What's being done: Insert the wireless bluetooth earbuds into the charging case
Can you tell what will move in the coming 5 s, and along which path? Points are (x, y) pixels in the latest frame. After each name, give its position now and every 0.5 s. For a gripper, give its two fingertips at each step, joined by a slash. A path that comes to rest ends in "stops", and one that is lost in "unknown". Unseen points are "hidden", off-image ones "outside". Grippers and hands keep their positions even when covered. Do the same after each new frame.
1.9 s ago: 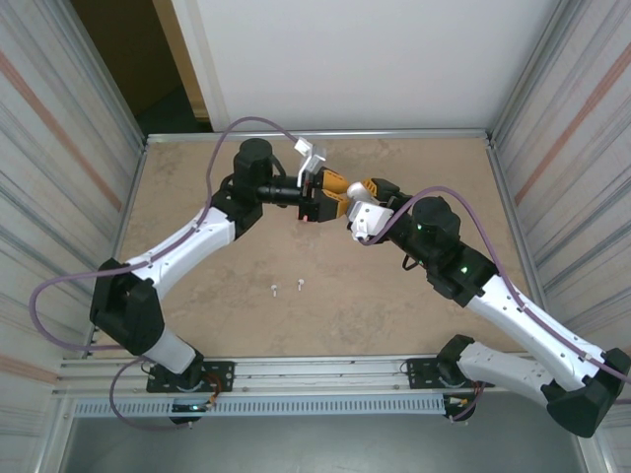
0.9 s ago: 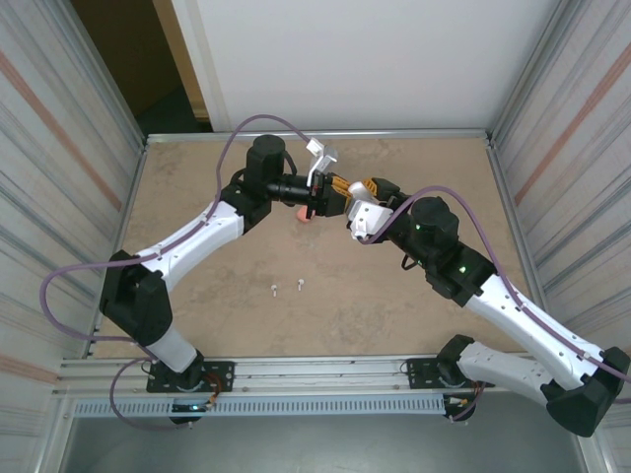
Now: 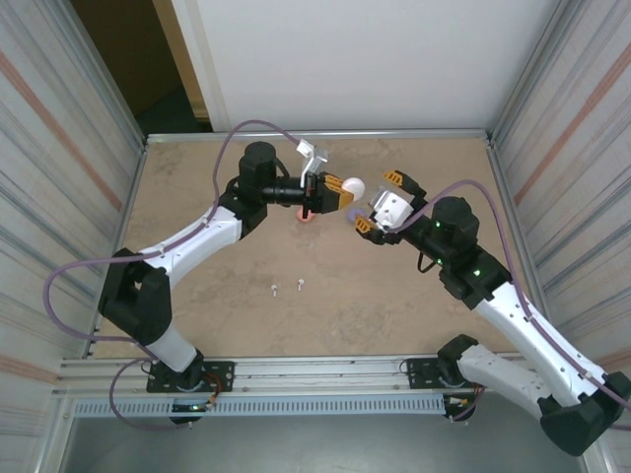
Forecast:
white charging case: (353, 188) (341, 199) (339, 198) (338, 197) (337, 196) (336, 198) (336, 200) (336, 200) (336, 198) (335, 195) (331, 193)
robot's left gripper: (352, 191)/(353, 195) (340, 199)/(341, 206) stops
robot's right gripper: (360, 210)/(385, 176) (358, 216)/(383, 186) (349, 200)/(370, 174) (347, 195)/(368, 169) (346, 188)/(368, 163) (346, 181)/(369, 156) (346, 187)/(368, 158) (343, 198)/(363, 167) (340, 197)/(361, 167) (341, 189)/(362, 160) (344, 184)/(367, 154)

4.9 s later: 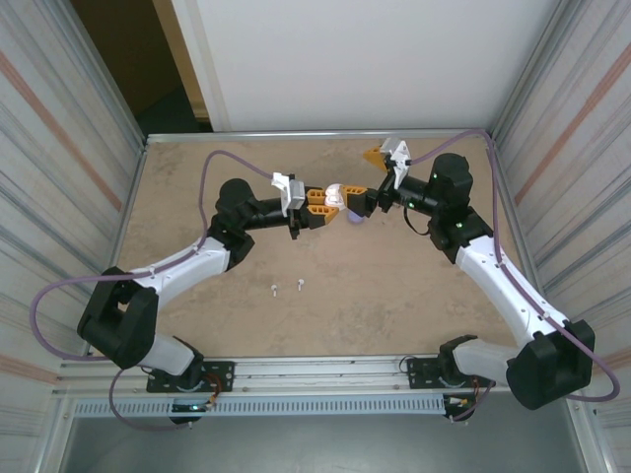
white charging case: (336, 196) (317, 186) (293, 178) (273, 174) (259, 174) stops
robot's left gripper: (337, 200)/(338, 207) (322, 187)/(324, 193) (290, 180)/(294, 186) (270, 177)/(275, 181) (261, 178)/(267, 182) (252, 177)/(258, 181) stops
robot's right gripper: (344, 184)/(366, 154) (355, 189)/(381, 160) (353, 216)/(379, 201) (315, 249)/(333, 241) (282, 274)/(296, 271) (271, 280)/(284, 277) (271, 287)/(283, 284) stops

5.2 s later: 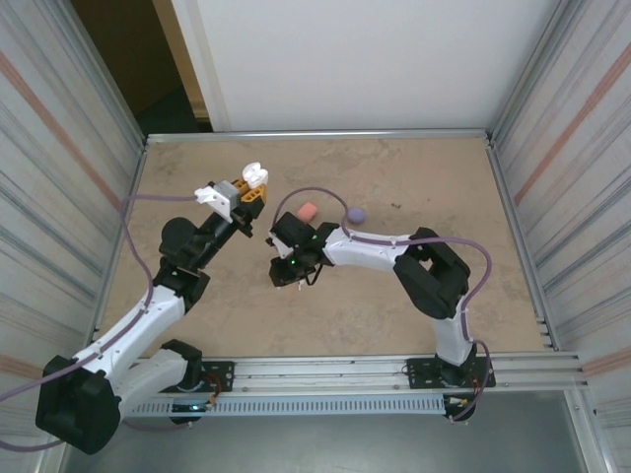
white charging case: (255, 175) (264, 178) (281, 183) (299, 186) (311, 192) (315, 194) stops
white earbud: (278, 285) hidden hidden (331, 207) (331, 194) (326, 188) (321, 185) (317, 187) (317, 188) (317, 191) (317, 194)
robot's left gripper: (256, 180)/(261, 183) (264, 181)/(269, 185) (281, 186)/(285, 191) (298, 189)/(301, 195) (313, 196)/(315, 202) (318, 200)/(320, 207) stops
robot's right gripper: (277, 278)/(281, 276) (301, 250)/(306, 249) (323, 224)/(327, 222) (333, 205)/(337, 202) (332, 191)/(337, 187) (327, 184)/(331, 180) (321, 186)/(324, 181) (320, 189)/(323, 184) (319, 188)/(323, 184) (318, 192)/(324, 185) (319, 197)/(336, 178)

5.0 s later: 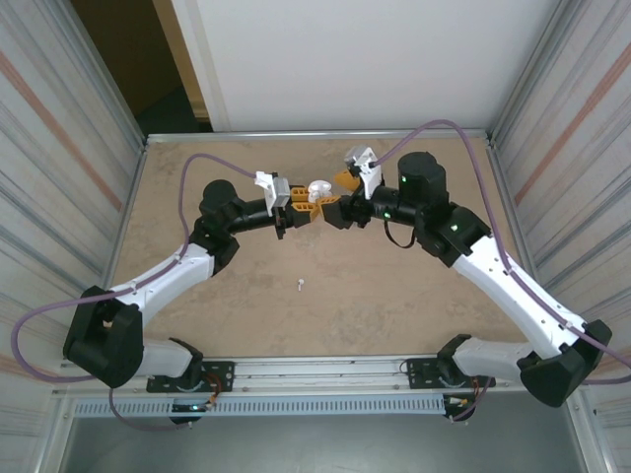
white charging case: (319, 193) (318, 191) (317, 189) (306, 184) (291, 176) (283, 171) (274, 171) (267, 171) stops
white earbud: (317, 194) (315, 193) (313, 192) (303, 187) (289, 180) (280, 176) (271, 176) (265, 175) stops
robot's left gripper: (319, 196)/(321, 203) (318, 193)/(320, 200) (317, 192)/(319, 198) (306, 187)/(309, 193) (289, 178)/(292, 183) (285, 174)/(289, 179) (276, 174)/(280, 178) (266, 173)/(271, 177) stops
robot's right gripper: (320, 197)/(337, 177) (339, 193)/(365, 171) (360, 183)/(386, 170) (374, 186)/(399, 180) (374, 204)/(402, 202) (353, 226)/(380, 226) (334, 246)/(358, 248) (317, 259)/(337, 259) (303, 270)/(320, 268) (296, 277)/(312, 275) (295, 278)/(308, 276)

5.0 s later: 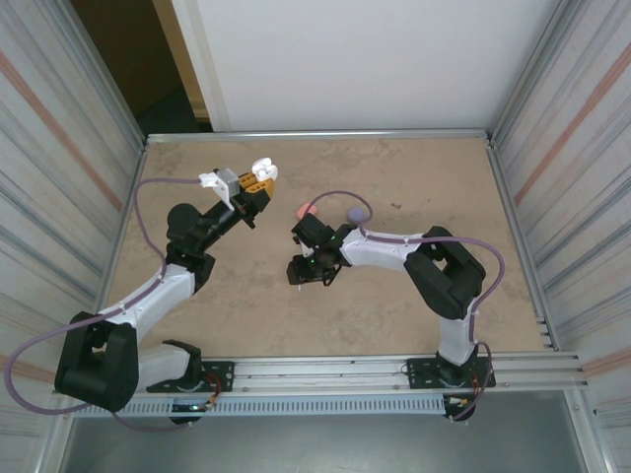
white charging case: (264, 170) (264, 171) (264, 171) (264, 171) (265, 171) (266, 171) (282, 176) (300, 181) (305, 180) stops
white earbud: (262, 175) (262, 176) (262, 176) (262, 176) (263, 176) (264, 176) (280, 181) (297, 185) (302, 184) stops
robot's left gripper: (265, 174)/(270, 178) (265, 174)/(270, 178) (266, 174)/(270, 178) (266, 174)/(270, 178) (266, 174)/(270, 178) (267, 175)/(272, 178) (280, 179)/(284, 183) (301, 184)/(305, 189) (306, 182)/(309, 187) stops
robot's right gripper: (295, 278)/(308, 276) (296, 279)/(308, 277) (297, 279)/(306, 278) (299, 279)/(305, 278) (299, 279)/(304, 278) (307, 255)/(312, 254) (334, 209)/(339, 209) (338, 184)/(343, 184) (324, 165)/(329, 164) (313, 164)/(318, 163) (311, 166)/(316, 165)

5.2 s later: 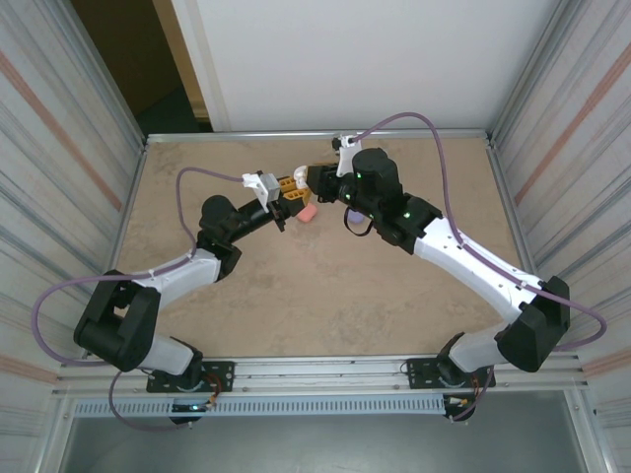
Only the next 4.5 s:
white charging case: (305, 178) (305, 178) (306, 178) (307, 180) (312, 184) (319, 190) (324, 193) (326, 194) (328, 195) (327, 199)
white earbud: (302, 182) (302, 182) (302, 182) (304, 184) (309, 188) (315, 193) hidden hidden hidden hidden
white earbud: hidden hidden hidden (313, 182) (318, 186) (325, 192) hidden hidden hidden hidden
robot's left gripper: (306, 181)/(310, 186) (306, 181)/(310, 186) (307, 182)/(310, 187) (308, 184)/(312, 189) (313, 187)/(316, 193) (320, 192)/(322, 199) (327, 196)/(328, 203) stops
robot's right gripper: (311, 166)/(316, 165) (310, 169)/(316, 169) (309, 171)/(319, 169) (325, 163)/(347, 159) (352, 177)/(381, 172) (346, 191)/(364, 185) (332, 194)/(346, 187) (325, 192)/(336, 185) stops

